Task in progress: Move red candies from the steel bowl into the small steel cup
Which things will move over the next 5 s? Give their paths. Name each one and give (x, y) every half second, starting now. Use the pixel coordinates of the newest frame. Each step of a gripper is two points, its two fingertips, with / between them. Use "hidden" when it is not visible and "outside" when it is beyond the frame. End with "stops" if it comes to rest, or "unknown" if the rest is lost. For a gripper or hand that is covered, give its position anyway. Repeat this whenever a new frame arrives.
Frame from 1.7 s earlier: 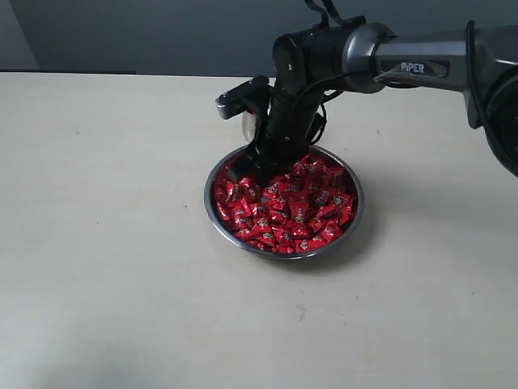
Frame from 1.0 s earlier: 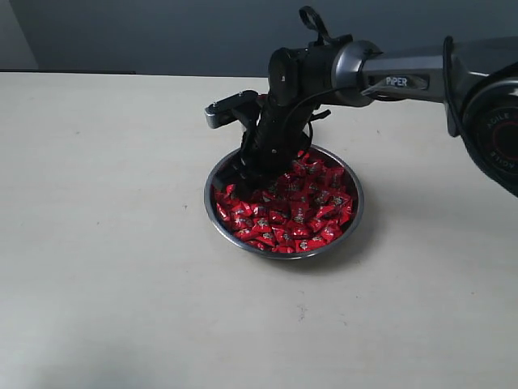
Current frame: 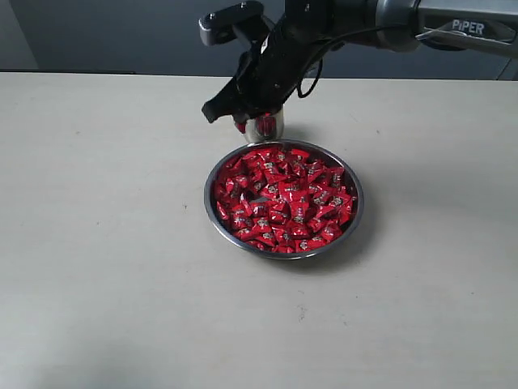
red wrapped candy: (242, 125) (252, 118) (262, 112) (264, 110) (263, 110) (263, 109) (263, 109) (263, 109) (263, 109) hidden hidden
red wrapped candy: (299, 211) (299, 211) (299, 211) (299, 211) (299, 211) (299, 211) hidden (296, 192) (279, 132) (264, 105) (263, 108)
robot's right gripper: (237, 115)/(239, 114) (267, 93)/(268, 93) (259, 103)/(271, 100) (258, 91)/(279, 86) (285, 203)/(305, 192) (287, 219)/(308, 209) (285, 224)/(307, 213) (290, 199)/(299, 195) (266, 109)/(276, 105) (262, 104)/(270, 102) (255, 109)/(276, 105)

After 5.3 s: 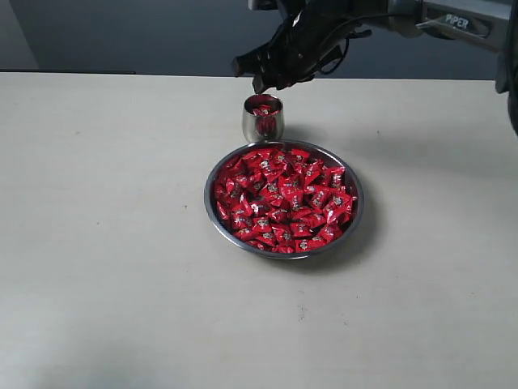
red wrapped candy: (271, 171) (271, 171) (271, 171) (273, 172) (260, 116) (265, 97) (261, 109) (261, 108) hidden hidden hidden
robot's right gripper: (255, 90)/(277, 87) (250, 158)/(271, 150) (253, 171)/(273, 160) (267, 171)/(278, 165) (241, 110)/(253, 104) (253, 92)/(265, 88) (253, 102)/(265, 98) (253, 88)/(276, 80) (258, 125)/(281, 116) (242, 195)/(263, 180) (277, 209)/(300, 193)

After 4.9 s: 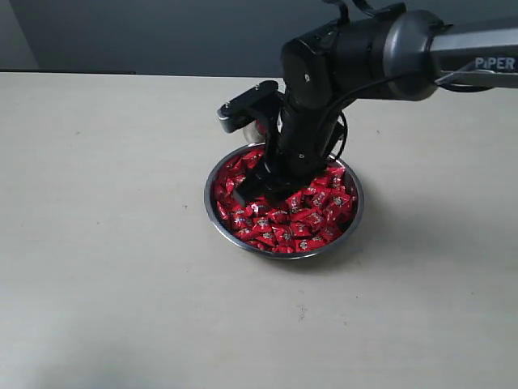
red wrapped candy: (300, 213) (300, 213) (299, 215) hidden (267, 106) (267, 104) (267, 103) (267, 103) (267, 103) hidden hidden
robot's right gripper: (270, 206)/(292, 190) (282, 206)/(305, 195) (288, 214)/(300, 209) (253, 96)/(267, 92) (259, 103)/(271, 99) (254, 104)/(278, 98) (261, 73)/(288, 65) (272, 150)/(298, 137) (280, 182)/(303, 168) (288, 187)/(297, 180) (288, 155)/(298, 149)

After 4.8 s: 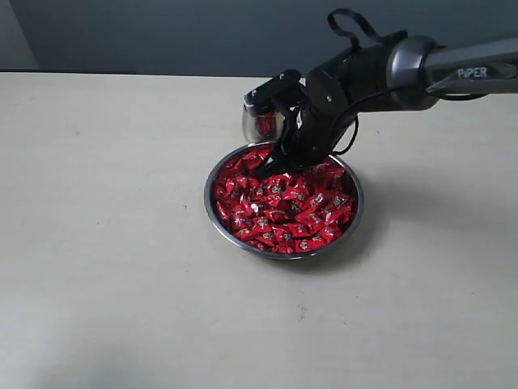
red wrapped candy: (277, 202) (277, 202) (277, 202) (277, 202) (276, 201) (275, 200) (274, 199) (278, 202) (281, 193) (284, 177) hidden
robot's right gripper: (288, 169)/(297, 163) (288, 150)/(298, 144) (289, 192)/(298, 186) (282, 194)/(299, 181) (279, 189)/(296, 176) (273, 188)/(290, 175) (270, 186)/(287, 173) (271, 195)/(287, 183) (274, 181)/(282, 175) (276, 164)/(285, 158) (281, 142)/(291, 135)

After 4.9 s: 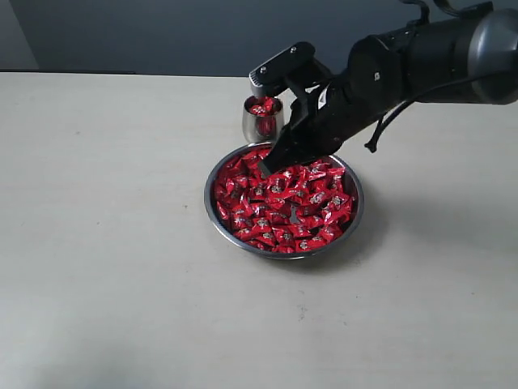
robot's right gripper: (284, 156)/(293, 149) (253, 90)/(263, 83) (257, 96)/(266, 92) (257, 106)/(267, 102) (258, 84)/(274, 77) (289, 79)/(309, 72) (381, 100)/(399, 93) (487, 135)/(488, 135) outside outside outside

